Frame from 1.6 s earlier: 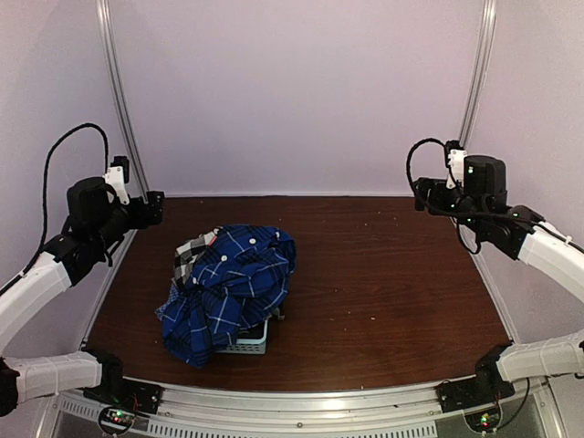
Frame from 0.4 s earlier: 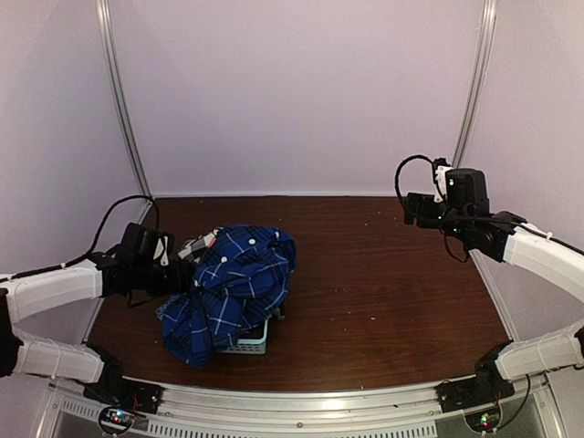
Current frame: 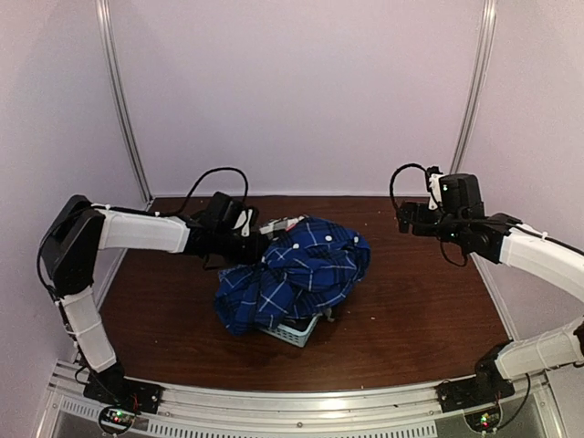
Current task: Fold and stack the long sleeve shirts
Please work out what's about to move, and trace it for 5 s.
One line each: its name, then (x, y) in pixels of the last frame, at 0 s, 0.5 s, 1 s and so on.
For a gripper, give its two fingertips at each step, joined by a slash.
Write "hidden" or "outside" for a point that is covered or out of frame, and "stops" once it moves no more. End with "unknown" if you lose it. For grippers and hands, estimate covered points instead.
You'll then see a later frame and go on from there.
blue plaid shirt: (294, 272) (312, 268) (330, 265) (299, 224) (267, 182) (235, 140) (213, 182) (218, 206) (224, 227) (228, 228) (229, 229)
light blue laundry basket: (297, 291) (318, 285) (339, 278) (339, 278) (339, 278) (339, 278) (339, 278) (352, 277) (371, 271) (400, 256) (401, 256)
black and white checked shirt: (297, 261) (318, 261) (339, 260) (339, 260) (339, 260) (339, 260) (339, 260) (356, 256) (378, 247) (402, 229) (403, 229)
blue small-check shirt: (274, 270) (296, 263) (319, 256) (319, 255) (319, 255) (319, 255) (319, 255) (331, 255) (351, 253) (380, 246) (381, 246)
left gripper: (266, 244)/(271, 249) (275, 209)/(280, 213) (284, 175)/(288, 178) (253, 164)/(257, 166) (222, 153)/(225, 155) (191, 142)/(194, 145) (197, 169)/(200, 172) (204, 191)/(206, 194) (210, 209)/(212, 212) (212, 210)/(214, 213) (214, 213)/(216, 215)
right gripper: (397, 214)/(405, 211) (371, 231)/(377, 226) (345, 248)/(350, 242) (349, 217)/(353, 211) (353, 185)/(357, 180) (358, 153)/(361, 149) (383, 246)/(387, 240) (398, 246)/(401, 242) (412, 230)/(416, 228) (407, 201)/(413, 199) (372, 229)/(378, 226)

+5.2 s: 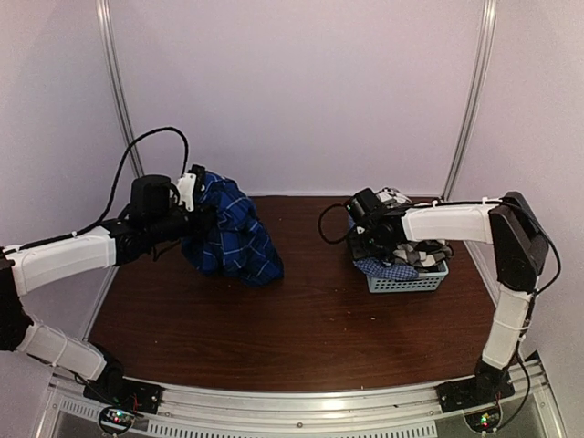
blue plaid shirt: (230, 231) (232, 233) (234, 234) (249, 224) (293, 198) (270, 238) (260, 252) (260, 252) (263, 251) (270, 251) (280, 253)
light blue laundry basket: (401, 256) (421, 253) (441, 250) (454, 248) stops
black and white checked shirt: (403, 229) (424, 226) (445, 224) (459, 222) stops
blue small-check shirt: (381, 246) (402, 242) (423, 238) (438, 235) stops
left gripper: (215, 214)/(217, 217) (219, 215)/(221, 218) (223, 216)/(225, 219) (236, 200)/(238, 202) (251, 162)/(252, 165) (237, 208)/(240, 213) (221, 229)/(226, 235) (210, 238)/(216, 246) (209, 265)/(214, 273) (223, 282)/(226, 287) (225, 273)/(228, 278)
right gripper: (350, 246)/(355, 244) (373, 240)/(377, 238) (395, 234)/(400, 231) (394, 214)/(399, 210) (381, 199)/(387, 195) (367, 226)/(372, 220) (309, 276)/(314, 270) (279, 299)/(284, 295) (295, 290)/(298, 287) (315, 276)/(317, 273) (332, 252)/(335, 250)

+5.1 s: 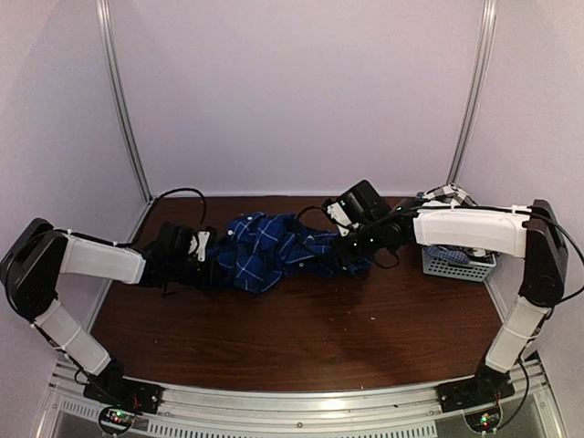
blue plaid shirt: (281, 253) (291, 257) (295, 257) (297, 257) (296, 250) (293, 247) (292, 254) (283, 271) (277, 281) stops
left gripper: (225, 272)/(228, 276) (217, 241)/(222, 247) (255, 267)/(260, 274) (261, 287)/(265, 290) (228, 246)/(230, 249) (206, 214)/(208, 217) (217, 219)/(219, 222) (219, 215)/(220, 218) (217, 211)/(218, 214) (214, 216)/(216, 218) (214, 221)/(215, 224)
right gripper: (335, 249)/(338, 246) (351, 238)/(354, 236) (356, 236)/(359, 234) (363, 230)/(365, 228) (382, 219)/(385, 216) (393, 214)/(395, 211) (386, 223)/(387, 220) (323, 301)/(326, 294) (313, 285)/(316, 277) (346, 229)/(352, 225) (360, 221)/(367, 219)

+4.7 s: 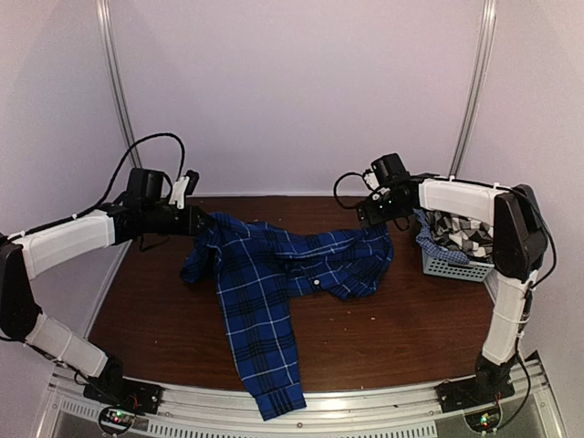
blue plaid shirt: (277, 281) (277, 282) (277, 282) (277, 282) (289, 278) (311, 271) (328, 266) stops
left gripper: (213, 219)/(214, 222) (214, 223)/(216, 226) (216, 226)/(218, 229) (217, 225)/(219, 228) (220, 226)/(222, 230) (226, 218)/(229, 222) (239, 221)/(242, 226) (261, 241)/(264, 246) (282, 257)/(284, 264) (282, 248)/(284, 253) (276, 239)/(277, 242)
right gripper: (357, 218)/(364, 214) (363, 224)/(370, 223) (366, 228)/(372, 229) (363, 229)/(367, 231) (386, 203)/(388, 205) (404, 177)/(406, 179) (415, 166)/(417, 169) (414, 173)/(415, 175) (412, 179)/(414, 182) (412, 181)/(414, 184) (411, 185)/(413, 187)

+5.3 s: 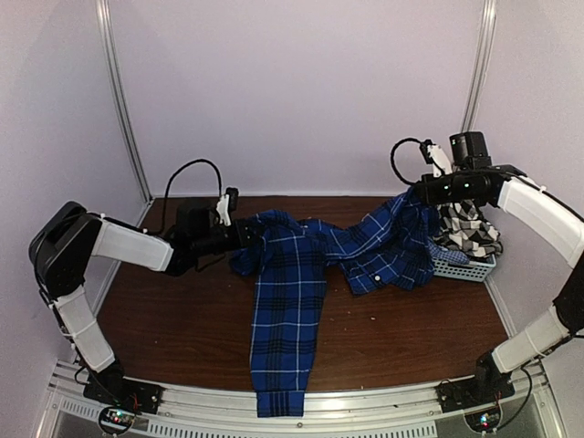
blue plaid shirt: (328, 268) (294, 228) (281, 197) (264, 185) (268, 203) (282, 253) (284, 272) (283, 269) stops
left gripper: (261, 230)/(263, 233) (201, 155)/(202, 158) (155, 104)/(155, 106) (85, 71)/(86, 74) (69, 68)/(70, 72) (172, 136)/(173, 139) (212, 207)/(215, 210) (204, 202)/(210, 207) (209, 216)/(216, 222) (246, 292)/(248, 300) (247, 311)/(249, 318)
right gripper: (411, 189)/(412, 192) (427, 156)/(428, 159) (446, 109)/(447, 112) (483, 98)/(484, 101) (508, 100)/(509, 104) (435, 150)/(437, 153) (380, 207)/(384, 208) (379, 204)/(386, 203) (371, 212)/(379, 208) (360, 251)/(365, 244) (361, 254)/(367, 246)

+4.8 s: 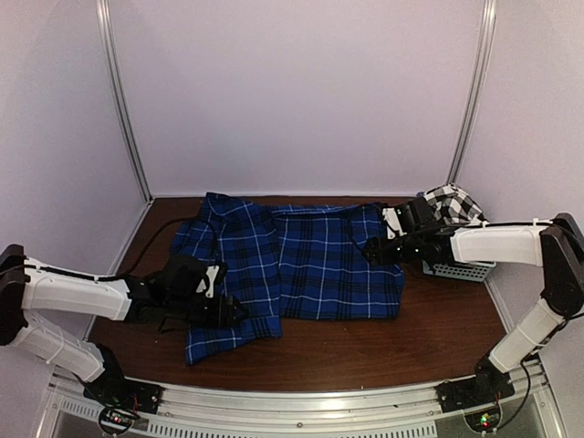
blue plaid shirt: (282, 267) (282, 267) (282, 267) (281, 262) (281, 264) (282, 265) (282, 267) (283, 267) (288, 268) (294, 270) (293, 271)
left gripper: (246, 308)/(249, 318) (248, 316)/(250, 320) (251, 278)/(253, 280) (228, 174)/(230, 177) (221, 207)/(222, 211) (216, 253)/(216, 260) (210, 300)/(211, 309) (208, 304)/(208, 311) (208, 304)/(209, 308) (210, 305)/(211, 309) (206, 305)/(206, 311)
right gripper: (361, 254)/(367, 246) (361, 254)/(367, 246) (363, 253)/(368, 246) (366, 247)/(371, 240) (370, 267)/(375, 259) (374, 290)/(378, 281) (378, 312)/(382, 303) (390, 310)/(392, 306) (406, 296)/(407, 294) (414, 291)/(416, 287) (410, 293)/(414, 287)

